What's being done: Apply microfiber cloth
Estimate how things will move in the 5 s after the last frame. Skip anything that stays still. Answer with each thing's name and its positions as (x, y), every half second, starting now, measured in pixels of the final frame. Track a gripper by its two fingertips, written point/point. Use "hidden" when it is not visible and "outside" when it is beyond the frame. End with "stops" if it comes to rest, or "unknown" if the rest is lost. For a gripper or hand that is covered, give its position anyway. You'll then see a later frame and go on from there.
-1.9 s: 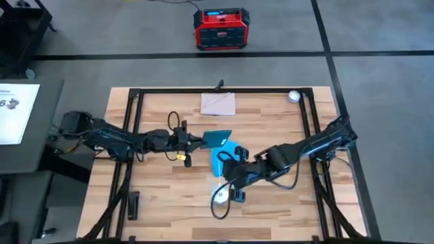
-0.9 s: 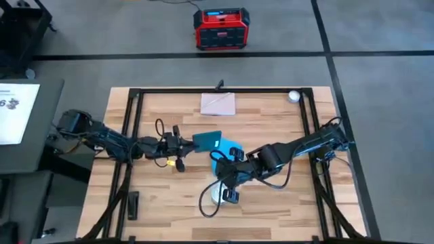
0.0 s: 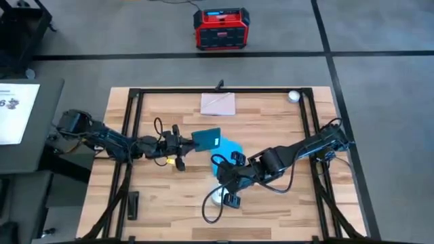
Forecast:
teal smartphone: (206, 140) (206, 140) (203, 141) (205, 142) (212, 146) (211, 146) (209, 142) (207, 138) (207, 129) (206, 122) (205, 119)
left gripper: (199, 145)/(198, 142) (199, 145)/(198, 142) (197, 147)/(195, 144) (198, 147)/(197, 144) (204, 152)/(203, 148) (204, 152)/(202, 149) (202, 148)/(200, 145) (199, 143)/(198, 140) (199, 133)/(198, 130) (199, 126)/(197, 123) (198, 123)/(197, 120)
right gripper: (219, 180)/(220, 177) (218, 180)/(218, 177) (218, 179)/(219, 176) (218, 179)/(219, 176) (218, 178)/(219, 174) (218, 178)/(220, 172) (215, 174)/(216, 166) (212, 169)/(211, 159) (245, 145)/(246, 137) (249, 142)/(250, 138) (235, 146)/(235, 141)

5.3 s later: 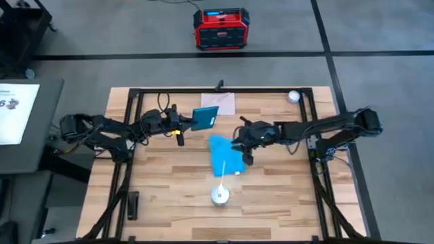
teal smartphone: (205, 119) (204, 118) (204, 117) (204, 113) (204, 107) (204, 104) (205, 105) (204, 103) (204, 100) (204, 96) (204, 97)
blue microfiber cloth: (227, 156) (224, 152) (221, 149) (215, 136) (209, 121) (205, 112) (206, 114) (205, 110) (207, 117) stops
left gripper: (198, 123)/(197, 119) (197, 122)/(196, 119) (197, 122)/(195, 119) (198, 120)/(196, 117) (199, 117)/(197, 114) (199, 116)/(198, 113) (199, 117)/(198, 114) (199, 115)/(198, 112) (199, 113)/(197, 109) stops
right gripper: (231, 148)/(231, 141) (227, 150)/(227, 145) (223, 152)/(223, 148) (218, 139)/(219, 136) (214, 122)/(215, 120) (211, 110)/(212, 107) (211, 114)/(213, 111) (211, 107)/(212, 104) (213, 115)/(214, 113) stops

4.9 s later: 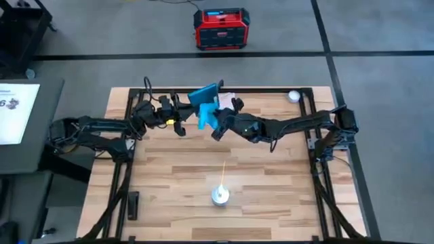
teal smartphone: (203, 96) (204, 98) (205, 99) (205, 99) (195, 113) (191, 122) (191, 123) (191, 125) (187, 126) (181, 127) (179, 129)
blue microfiber cloth: (209, 115) (207, 112) (205, 109) (209, 107) (241, 95) (255, 133) (258, 144) (256, 143) (254, 144) (251, 149) (254, 150)
left gripper: (199, 109)/(197, 106) (199, 110)/(198, 107) (199, 112)/(198, 108) (200, 112)/(199, 108) (189, 119)/(188, 116) (184, 127)/(182, 124) (184, 128)/(183, 125) (184, 129)/(183, 126) (180, 131)/(179, 127) (175, 132)/(174, 129) (173, 134)/(172, 131)
right gripper: (212, 114)/(214, 111) (211, 110)/(212, 108) (210, 107)/(211, 104) (214, 104)/(215, 102) (245, 106)/(246, 104) (260, 136)/(261, 134) (263, 152)/(264, 149) (261, 148)/(262, 145) (260, 148)/(261, 145) (257, 152)/(260, 147) (259, 151)/(264, 148)

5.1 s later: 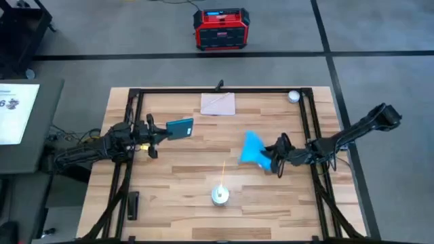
teal smartphone: (179, 129) (180, 131) (180, 131) (179, 125) (178, 120) (178, 117) (185, 128) (190, 132) (193, 134) stops
blue microfiber cloth: (254, 150) (253, 144) (250, 159) stops
left gripper: (173, 134)/(172, 131) (174, 136)/(172, 132) (174, 136)/(172, 132) (172, 130)/(171, 127) (171, 125)/(170, 122) (170, 124)/(172, 121) (178, 133)/(180, 130) (182, 137)/(184, 135) (187, 140)/(188, 137) (189, 143)/(190, 136) (175, 144)/(175, 140)
right gripper: (260, 151)/(264, 148) (258, 147)/(262, 141) (258, 155)/(262, 142) (260, 149)/(262, 142) (262, 144)/(262, 142) (262, 144)/(262, 142) (262, 144)/(262, 142) (262, 146)/(262, 144) (262, 148)/(262, 146) (262, 149)/(262, 147) (271, 145)/(271, 143)

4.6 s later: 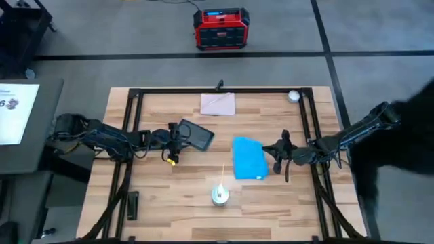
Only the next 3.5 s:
left gripper: (189, 144)/(190, 136) (172, 144)/(172, 141) (168, 136)/(168, 134) (168, 134)/(168, 132) (169, 134)/(169, 132) (170, 136)/(170, 134) stops
right gripper: (262, 149)/(262, 147) (274, 145)/(274, 143) (279, 145)/(279, 143) (277, 143)/(277, 141) (274, 139)/(274, 137) (271, 137)/(271, 135) (270, 135)/(270, 133) (272, 131)/(272, 129)

